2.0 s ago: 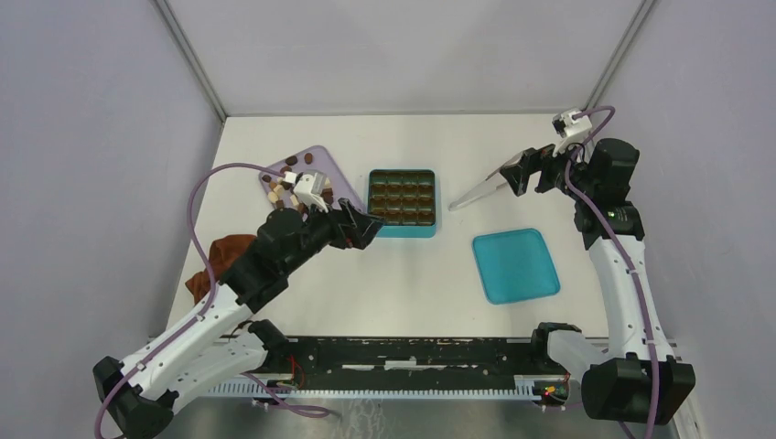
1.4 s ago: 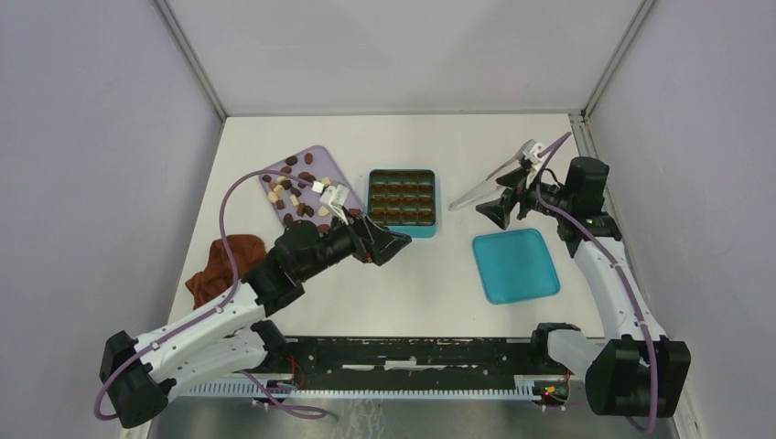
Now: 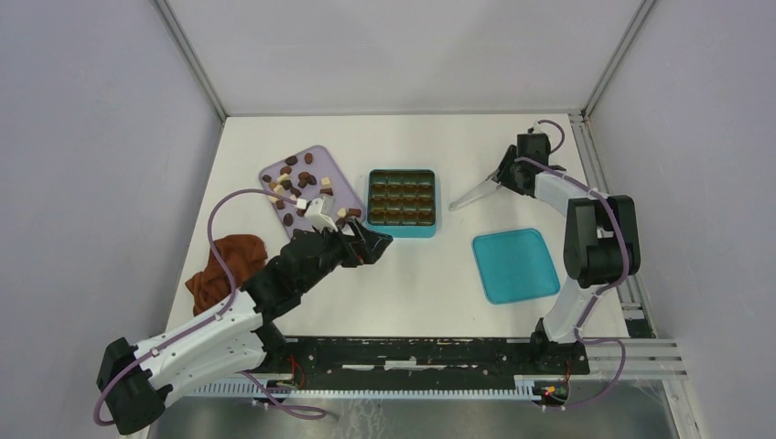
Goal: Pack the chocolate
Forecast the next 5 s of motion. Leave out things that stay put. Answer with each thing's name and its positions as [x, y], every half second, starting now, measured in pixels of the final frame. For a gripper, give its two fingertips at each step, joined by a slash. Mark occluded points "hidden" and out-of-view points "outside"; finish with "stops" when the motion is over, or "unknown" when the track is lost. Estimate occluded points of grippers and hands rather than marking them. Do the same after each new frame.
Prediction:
metal tongs with white handle: [490, 182] [490, 183] [497, 177] [493, 172] [473, 177] [453, 198] [449, 204] [445, 205] [444, 207] [444, 208] [448, 200]
robot's left gripper: [366, 238]/[390, 236] [363, 239]/[388, 237] [364, 241]/[387, 238] [386, 237]/[400, 245] [427, 235]/[440, 265] [452, 213]/[464, 231] [461, 212]/[464, 217] [466, 225]/[466, 225] [463, 233]/[463, 233] [456, 227]/[456, 227] [449, 219]/[454, 237]
robot's right gripper: [496, 178]/[509, 184] [495, 185]/[505, 190] [504, 187]/[504, 187] [497, 167]/[497, 167] [469, 180]/[469, 180] [453, 201]/[453, 201] [449, 206]/[449, 206] [443, 207]/[443, 207] [439, 215]/[439, 215] [441, 211]/[441, 211] [445, 206]/[445, 206]

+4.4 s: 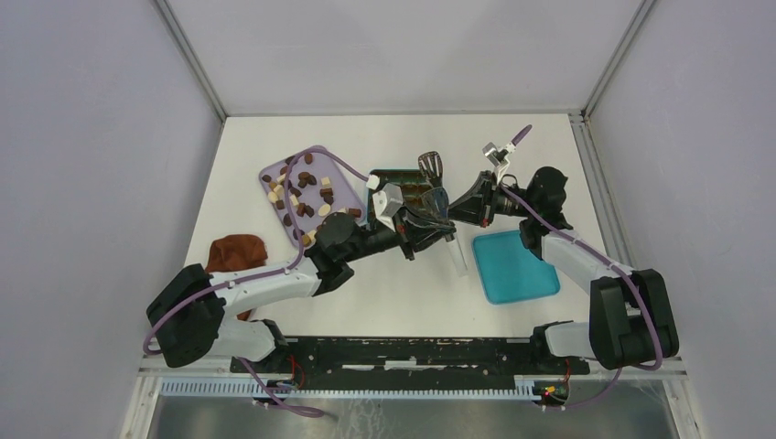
metal tongs with white handle: [444, 209] [448, 201] [452, 194] [452, 189] [450, 187] [451, 184] [450, 184] [451, 190] [458, 197] stops
robot's left gripper: [456, 227]/[456, 227] [453, 217]/[457, 234] [410, 237]/[419, 258] [437, 221]/[444, 236] [453, 215]/[466, 224] [461, 209]/[470, 217] [467, 205]/[474, 211] [471, 213]/[475, 218] [479, 227]/[481, 233] [476, 215]/[482, 229] [478, 212]/[484, 229]
robot's right gripper: [441, 211]/[441, 211] [445, 207]/[445, 207] [445, 200]/[445, 200] [445, 189]/[445, 189] [440, 190]/[440, 190] [440, 187]/[440, 187] [441, 186]/[441, 186] [443, 186]/[443, 185] [445, 185]/[444, 180] [445, 180]/[445, 180] [451, 173]/[451, 173]

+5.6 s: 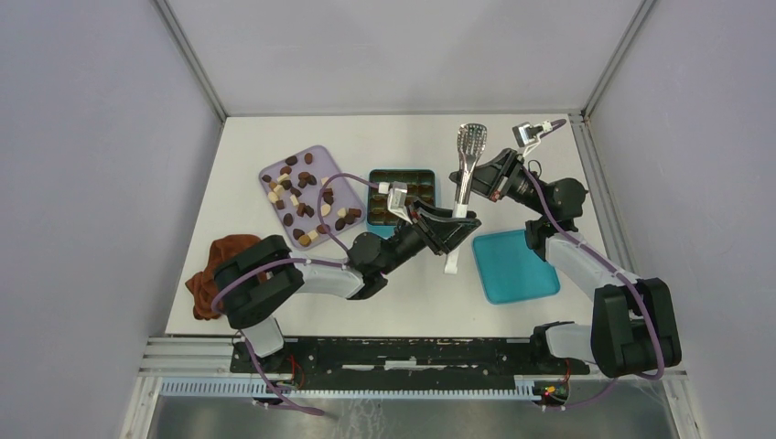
metal tongs with white handle: [463, 193] [464, 194] [460, 194] [454, 194] [418, 183] [375, 173] [320, 209] [301, 203] [302, 200] [302, 198] [301, 192]
robot's left gripper: [477, 214]/[481, 221] [477, 215]/[482, 224] [477, 216]/[481, 224] [471, 215]/[474, 222] [437, 205]/[439, 209] [382, 193]/[392, 192] [318, 226]/[331, 224] [299, 225]/[312, 223] [301, 221]/[313, 218] [301, 219]/[313, 216] [303, 213]/[314, 210]
robot's right gripper: [451, 173]/[451, 173] [450, 174]/[450, 174] [451, 174]/[451, 174] [450, 178]/[450, 175] [458, 183]/[459, 173] [462, 196]/[469, 183] [461, 205]/[467, 192] stops

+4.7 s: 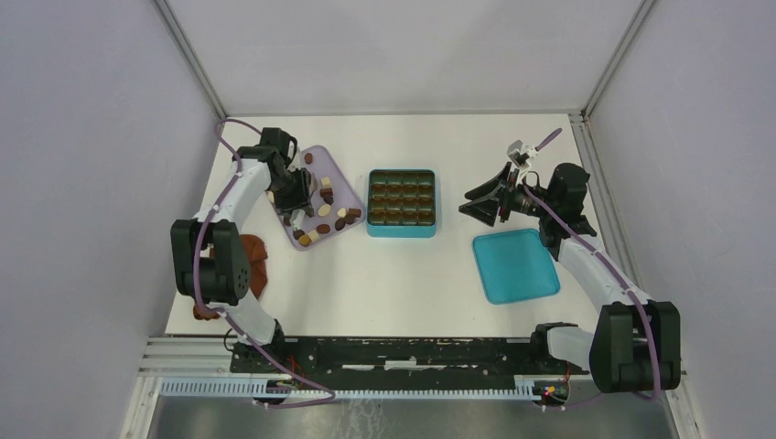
metal tongs with white handle: [301, 195] [301, 188] [301, 186] [300, 186] [297, 187] [359, 182] [408, 181] [420, 185] [423, 187] stops
robot's left gripper: [301, 217]/[313, 214] [304, 212]/[315, 209] [303, 211]/[315, 208] [302, 211]/[313, 208] [301, 206]/[312, 202] [365, 203]/[370, 202] [416, 204]/[418, 207] [426, 209]/[428, 212] [431, 213]/[434, 216] [433, 211]/[440, 219] [437, 213]/[442, 219]
robot's right gripper: [460, 207]/[465, 195] [460, 208]/[465, 195] [459, 208]/[464, 195] [459, 207]/[464, 195] [459, 208]/[464, 196] [446, 213]/[448, 199] [442, 183]/[438, 170] [427, 175]/[425, 165] [422, 159]/[422, 159] [421, 164]/[421, 164] [421, 166]/[421, 166]

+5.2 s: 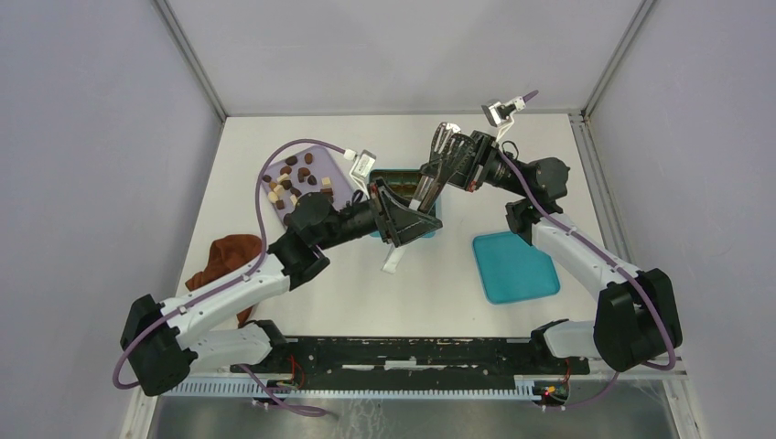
metal tongs with white handle: [423, 192] [423, 195] [423, 195] [423, 196] [408, 196] [383, 194] [359, 204] [338, 213] [318, 221] [312, 226] [310, 230]
robot's left gripper: [435, 212]/[442, 221] [434, 216]/[439, 226] [433, 219]/[438, 231] [433, 222]/[437, 231] [423, 221]/[426, 228] [398, 216]/[402, 219] [355, 212]/[362, 210] [331, 219]/[339, 216] [322, 236]/[330, 234] [316, 245]/[325, 242] [315, 247]/[324, 244]
robot's right gripper: [421, 166]/[421, 166] [420, 169]/[420, 169] [420, 170]/[420, 170] [420, 169]/[420, 169] [421, 171]/[419, 167] [440, 175]/[441, 160] [451, 198]/[458, 183] [460, 205]/[468, 188] [458, 219]/[466, 195] stops

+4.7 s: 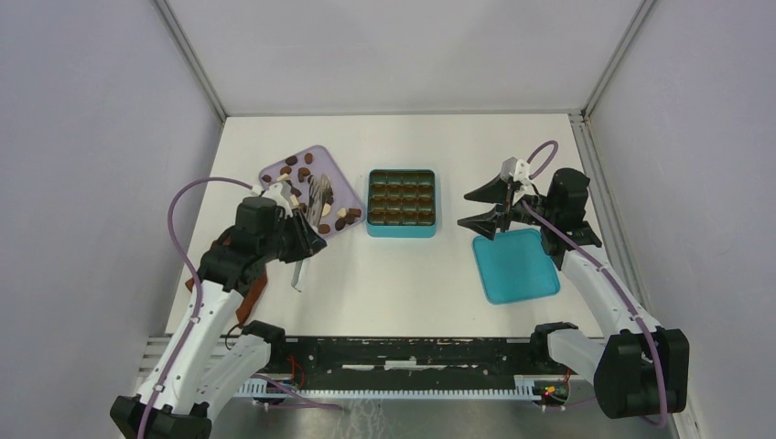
robot's right gripper: [458, 220]/[464, 197] [456, 223]/[461, 199] [456, 226]/[461, 202] [456, 228]/[461, 203] [456, 227]/[460, 203] [449, 233]/[451, 208] stops

